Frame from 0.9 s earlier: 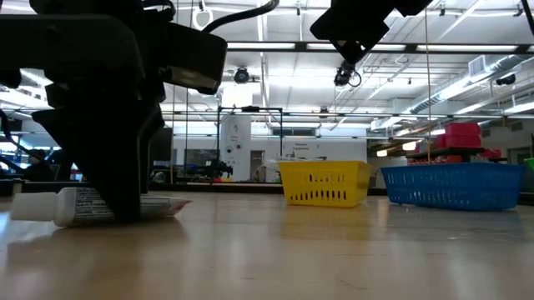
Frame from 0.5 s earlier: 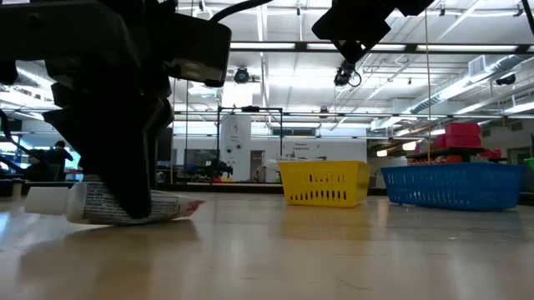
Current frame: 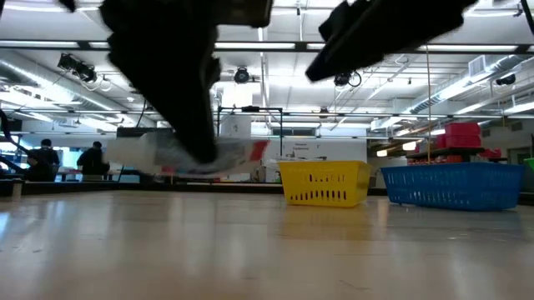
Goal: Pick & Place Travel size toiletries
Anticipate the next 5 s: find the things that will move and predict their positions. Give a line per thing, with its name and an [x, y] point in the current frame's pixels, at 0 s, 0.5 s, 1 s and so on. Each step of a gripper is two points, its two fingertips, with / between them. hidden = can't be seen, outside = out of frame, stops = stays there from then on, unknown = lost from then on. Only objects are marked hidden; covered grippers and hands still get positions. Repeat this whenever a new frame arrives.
white toothpaste tube: [187, 155] [239, 133] [242, 128] [246, 127] [251, 127] [258, 135] [336, 114] [446, 77] hidden hidden hidden
robot's left gripper: [210, 163]/[209, 163] [257, 138]/[257, 137] [266, 133]/[267, 132] [269, 132]/[269, 130] [272, 130]/[273, 128] [273, 130]/[274, 128] [272, 133]/[275, 131] [275, 131]/[279, 130] [274, 131]/[279, 130] [275, 132]/[279, 130] [228, 128]/[228, 131]
robot's right gripper: [333, 62]/[313, 73] [295, 110]/[280, 103] [292, 108]/[280, 100] [305, 126]/[292, 118] [300, 124]/[299, 123] [307, 126]/[307, 126] [347, 136]/[347, 136] outside outside outside outside

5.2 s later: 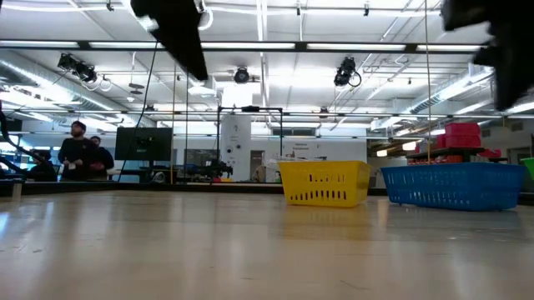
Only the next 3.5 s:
robot's left gripper: [203, 85]/[205, 89] outside [128, 4]/outside [114, 32]/[105, 22] [131, 55]/[124, 47] [142, 71]/[137, 64] [143, 77]/[138, 70] [143, 78]/[139, 71]
robot's right gripper: [518, 111]/[512, 113] [414, 39]/[410, 43] [402, 18]/[398, 23] [424, 46]/[420, 50] [450, 39]/[443, 44] [414, 83]/[411, 86] [411, 95]/[408, 98] [411, 95]/[408, 98]

